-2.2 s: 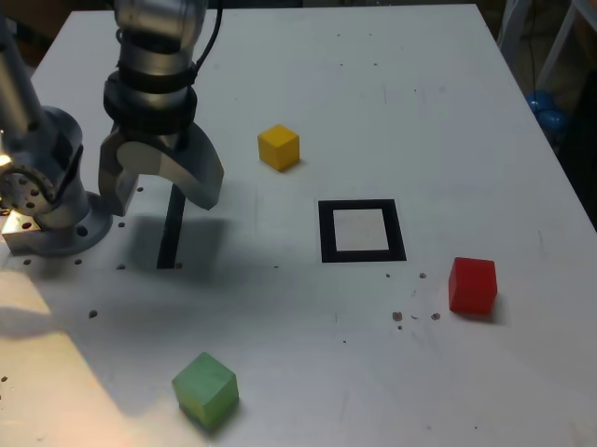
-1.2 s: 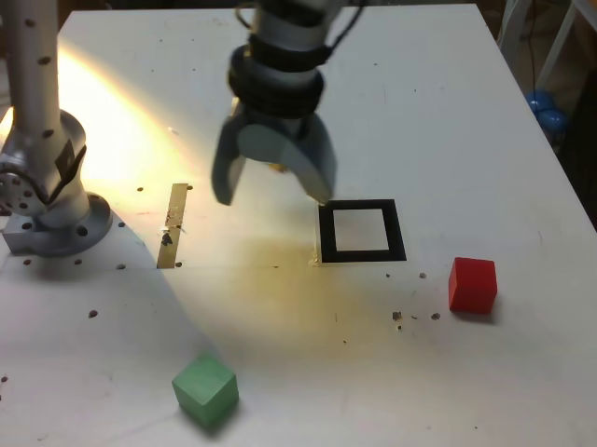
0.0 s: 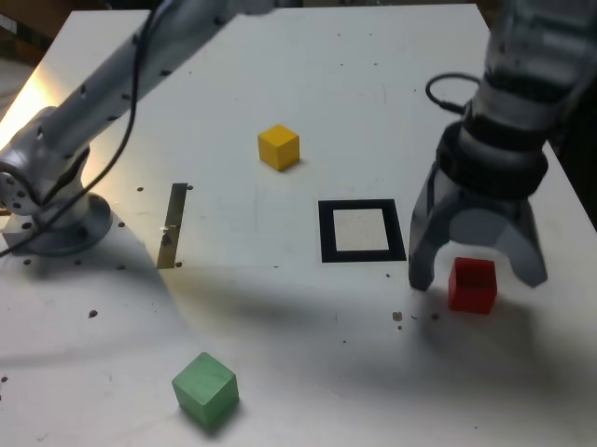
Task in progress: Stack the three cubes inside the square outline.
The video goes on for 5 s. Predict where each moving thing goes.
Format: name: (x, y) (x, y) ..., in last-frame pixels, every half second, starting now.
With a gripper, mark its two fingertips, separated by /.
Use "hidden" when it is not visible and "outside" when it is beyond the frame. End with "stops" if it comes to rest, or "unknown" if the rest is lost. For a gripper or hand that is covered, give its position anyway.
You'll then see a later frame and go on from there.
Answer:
red cube: (472, 286) (467, 285) (462, 285) (403, 240) (363, 210) (359, 215) (359, 221) stops
gripper: (515, 299)/(427, 276) (473, 306)/(439, 298) (470, 308)/(439, 300) (405, 255)/(376, 246) (367, 228)/(340, 221) (416, 246)/(337, 226) (402, 209)/(322, 195) (319, 149)/(249, 143) (304, 158)/(246, 152) (281, 167)/(260, 165) (283, 166)/(262, 164)

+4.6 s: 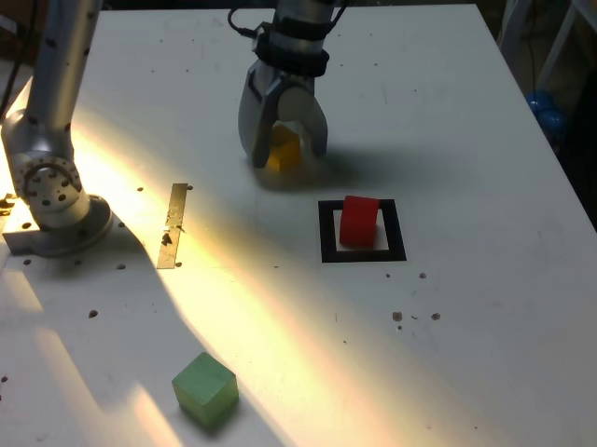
yellow cube: (281, 148) (281, 150) (331, 143) (349, 163) (357, 187) (357, 196) stops
gripper: (282, 167)/(261, 165) (284, 166)/(263, 163) (339, 156)/(314, 151) (367, 195)/(340, 187) (402, 217)/(336, 197) (412, 219)/(330, 196) (365, 216)/(279, 190) (290, 313)/(208, 261) (236, 410)/(165, 343) (203, 394)/(175, 368) (203, 393)/(177, 369)

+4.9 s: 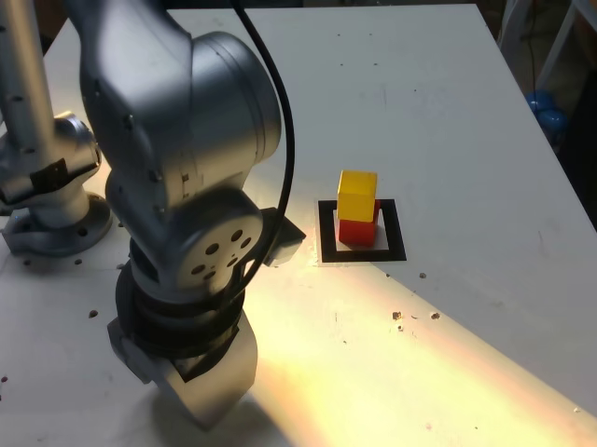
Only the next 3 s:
green cube: hidden hidden (233, 252) (324, 173) (351, 166) (362, 172) (362, 172)
gripper: (203, 393)/(177, 369) (198, 387)/(173, 365) (247, 268)/(219, 250) (340, 183)/(310, 173) (371, 174)/(341, 165) (422, 188)/(335, 161) (360, 138)/(270, 117)

